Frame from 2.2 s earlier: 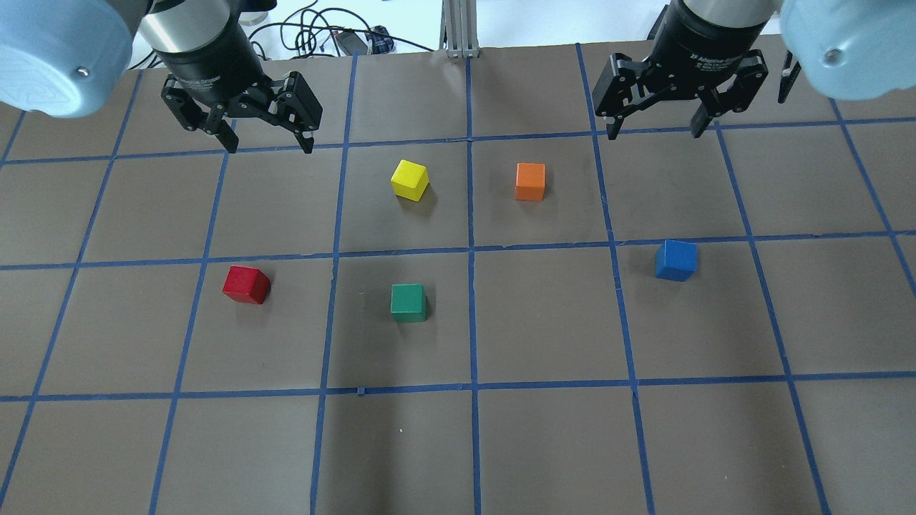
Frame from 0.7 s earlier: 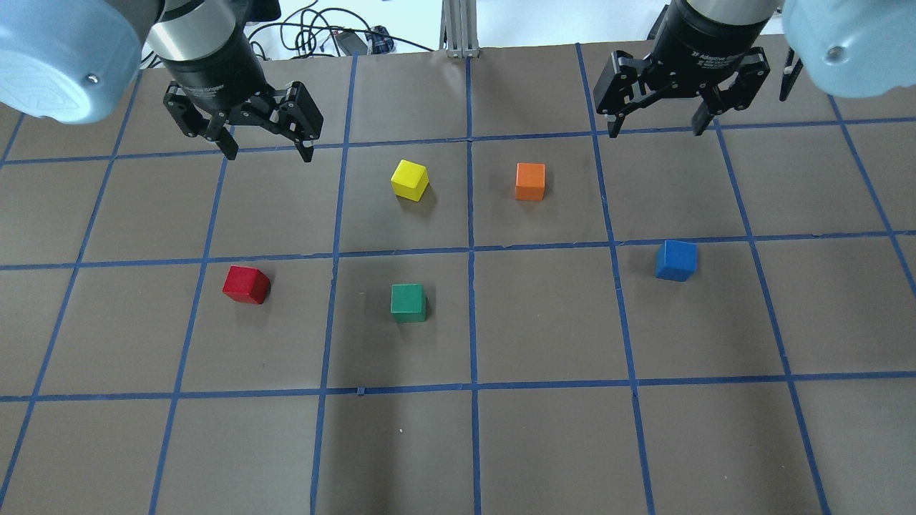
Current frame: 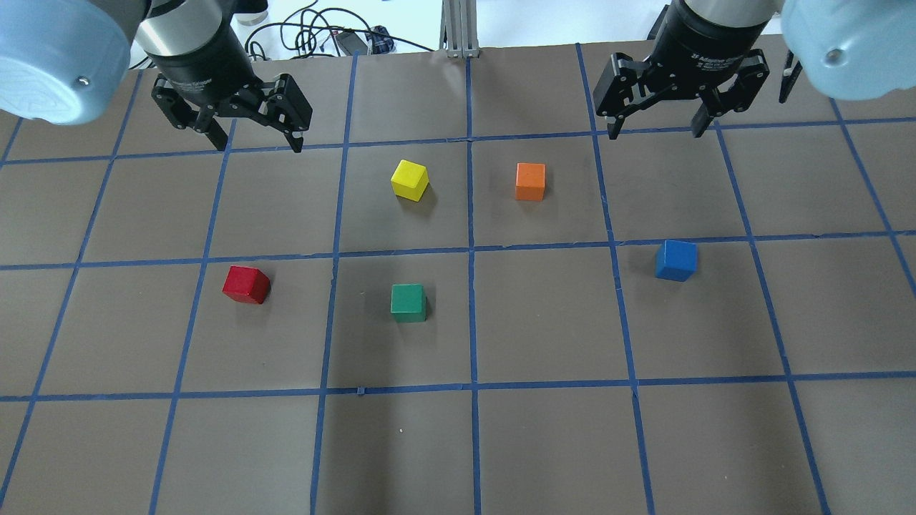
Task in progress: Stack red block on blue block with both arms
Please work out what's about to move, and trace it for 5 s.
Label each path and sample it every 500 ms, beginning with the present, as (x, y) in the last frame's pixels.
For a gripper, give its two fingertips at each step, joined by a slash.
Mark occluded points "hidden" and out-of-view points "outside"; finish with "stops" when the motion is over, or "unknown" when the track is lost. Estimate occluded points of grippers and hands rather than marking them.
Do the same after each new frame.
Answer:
red block: (246, 285) (246, 285) (246, 285) (246, 285) (246, 285) (246, 285) (246, 285) (246, 285) (245, 281) (256, 265) (316, 225)
robot's left gripper: (228, 146)/(297, 147) (221, 139)/(291, 139) (222, 140)/(291, 141) (222, 141)/(291, 142) (212, 154)/(280, 155) (181, 198)/(239, 201) (208, 252)/(260, 258) (209, 276)/(258, 282) (217, 278)/(261, 283) (231, 258)/(259, 262) (278, 207)/(310, 210)

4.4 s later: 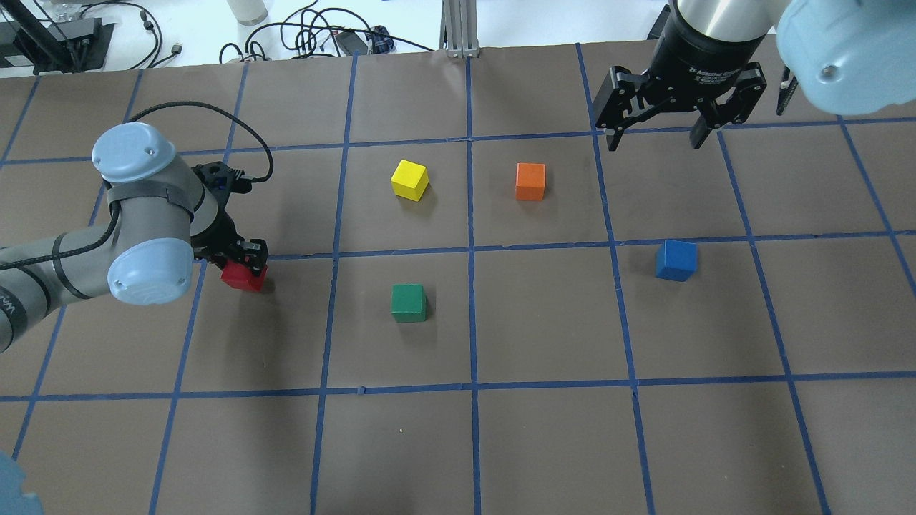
red block: (243, 273) (303, 233) (378, 219) (456, 251) (486, 266) (504, 274) (507, 283) stops
robot's left gripper: (229, 268)/(258, 272) (259, 215)/(290, 219) (367, 213)/(400, 213) (445, 249)/(478, 247) (474, 270)/(506, 269) (488, 273)/(519, 272) (492, 279)/(523, 278) (486, 280)/(523, 280) (449, 256)/(504, 255) (352, 215)/(410, 214) (256, 182)/(320, 180)
robot's right gripper: (614, 144)/(690, 143) (614, 143)/(690, 141) (615, 144)/(692, 142) (617, 145)/(693, 143) (618, 144)/(694, 143) (618, 144)/(694, 142) (618, 144)/(695, 142) (617, 144)/(694, 142) (617, 147)/(693, 145) (599, 180)/(672, 180) (528, 237)/(593, 237)

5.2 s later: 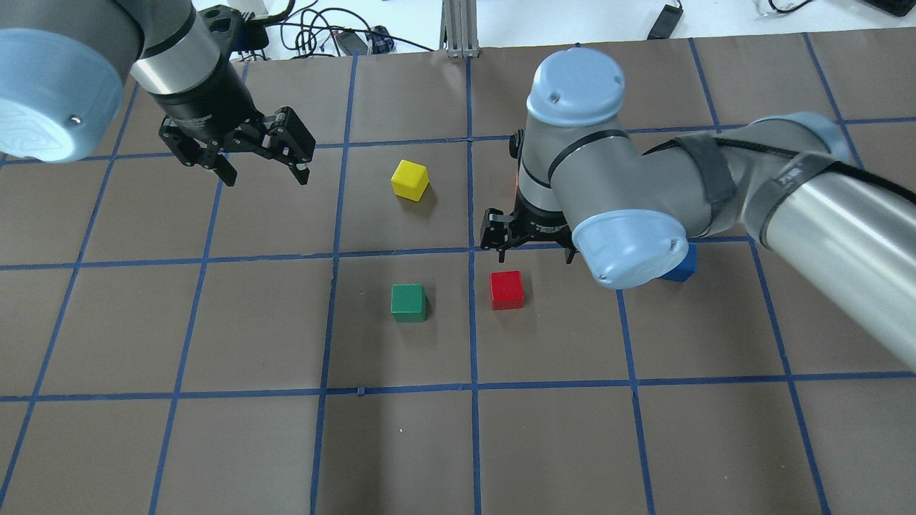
red block: (507, 289) (507, 289) (507, 289) (508, 288) (520, 281) (601, 251) (671, 237) (694, 246) (697, 251) stops
robot's right gripper: (506, 256)/(567, 257) (478, 277)/(534, 279) (480, 285)/(533, 289) (491, 296)/(529, 297) (505, 288)/(536, 287) (586, 254)/(619, 253) (658, 238)/(692, 239) (674, 248)/(709, 251) (679, 257)/(713, 261) stops

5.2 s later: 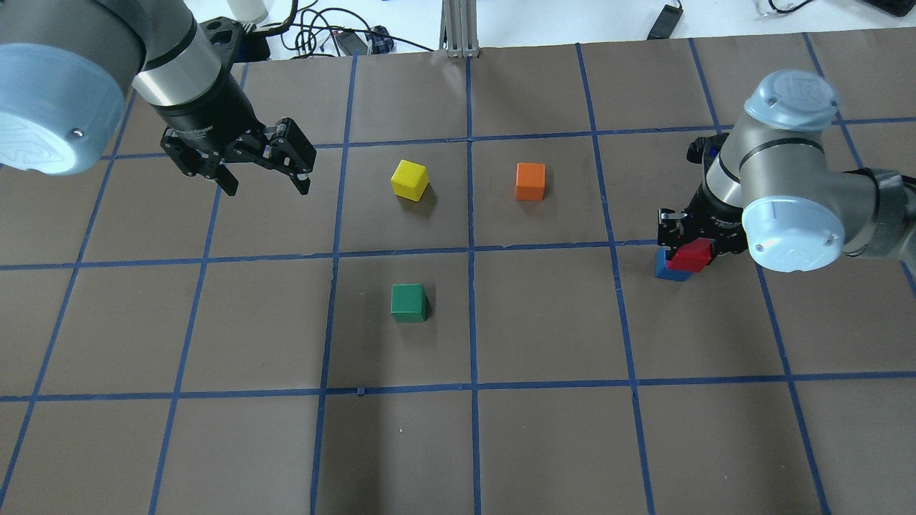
robot's left gripper: (238, 190)/(304, 189) (238, 190)/(304, 189) (238, 190)/(304, 189) (238, 190)/(304, 188) (238, 190)/(304, 188) (237, 190)/(304, 188) (237, 190)/(303, 188) (237, 187)/(303, 186) (236, 183)/(302, 182) (236, 173)/(304, 175) (227, 157)/(298, 161)
robot's right gripper: (672, 254)/(706, 258) (671, 253)/(705, 256) (671, 253)/(704, 256) (671, 253)/(704, 256) (671, 252)/(704, 256) (670, 247)/(704, 251) (670, 248)/(707, 252) (673, 231)/(733, 237) (675, 189)/(748, 193) (627, 174)/(704, 174) (619, 161)/(696, 162)

